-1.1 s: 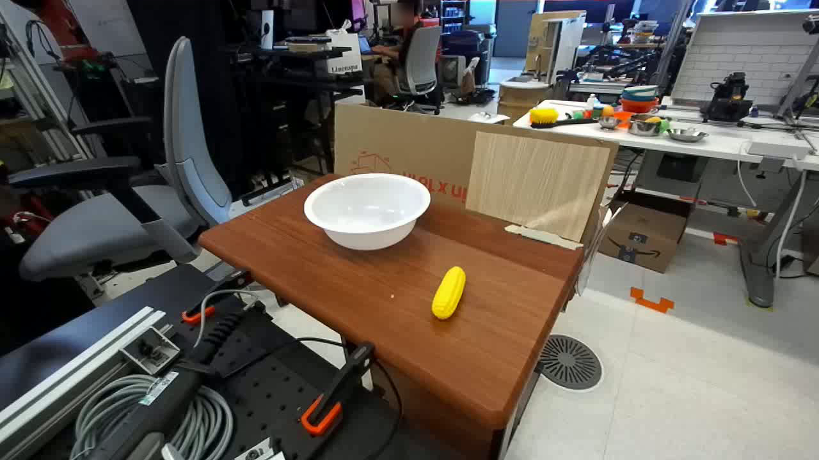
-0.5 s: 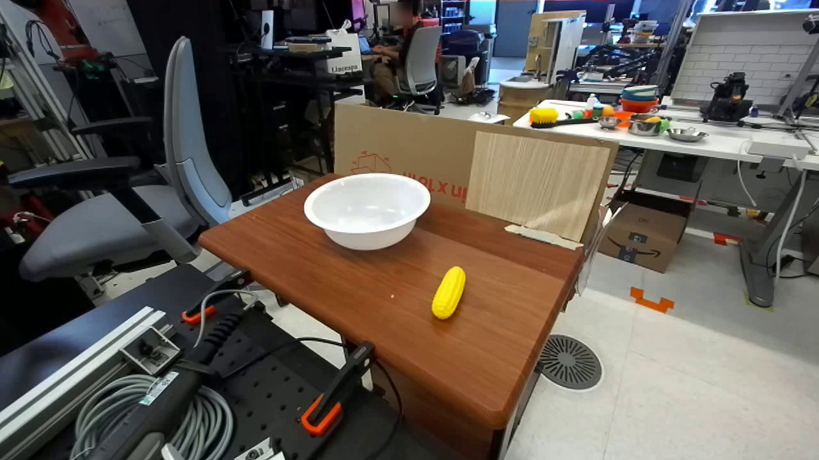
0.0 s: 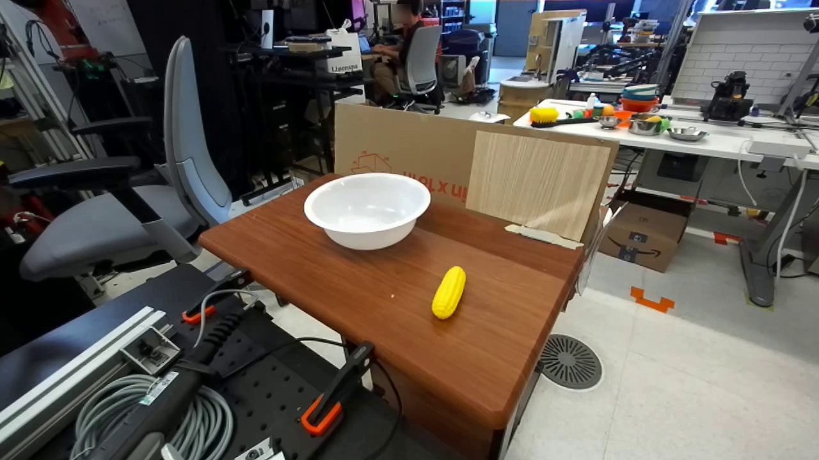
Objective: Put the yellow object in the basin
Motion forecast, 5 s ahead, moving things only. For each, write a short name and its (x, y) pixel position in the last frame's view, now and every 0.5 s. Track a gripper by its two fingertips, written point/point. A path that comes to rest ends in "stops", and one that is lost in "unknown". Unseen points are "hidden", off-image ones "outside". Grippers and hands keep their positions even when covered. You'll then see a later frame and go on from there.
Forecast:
yellow toy corn cob: (449, 293) (449, 293) (449, 293) (449, 293) (449, 293) (449, 293) (449, 293) (449, 293) (448, 294) (442, 252) (426, 222)
gripper: outside (360, 52)/(318, 48) (399, 148)/(354, 138) (427, 139)/(376, 135) (471, 211)/(410, 205) (489, 260)/(432, 245) (488, 282)/(437, 261) (481, 299)/(435, 272) (468, 308)/(441, 288) (467, 282)/(452, 271) (424, 180)/(409, 173)

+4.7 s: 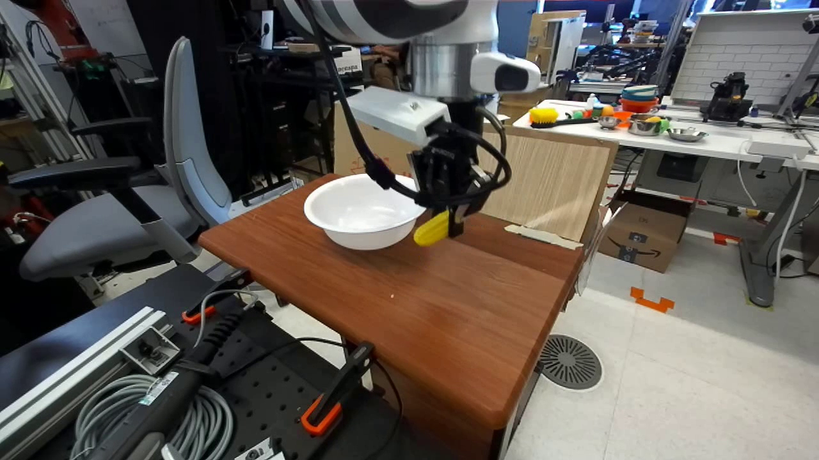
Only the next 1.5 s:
yellow toy corn cob: (438, 226) (416, 218) (394, 209) (380, 203)
gripper: (454, 234)/(439, 225) (397, 161)/(384, 156) (391, 186)/(380, 181) (394, 213)/(378, 204)

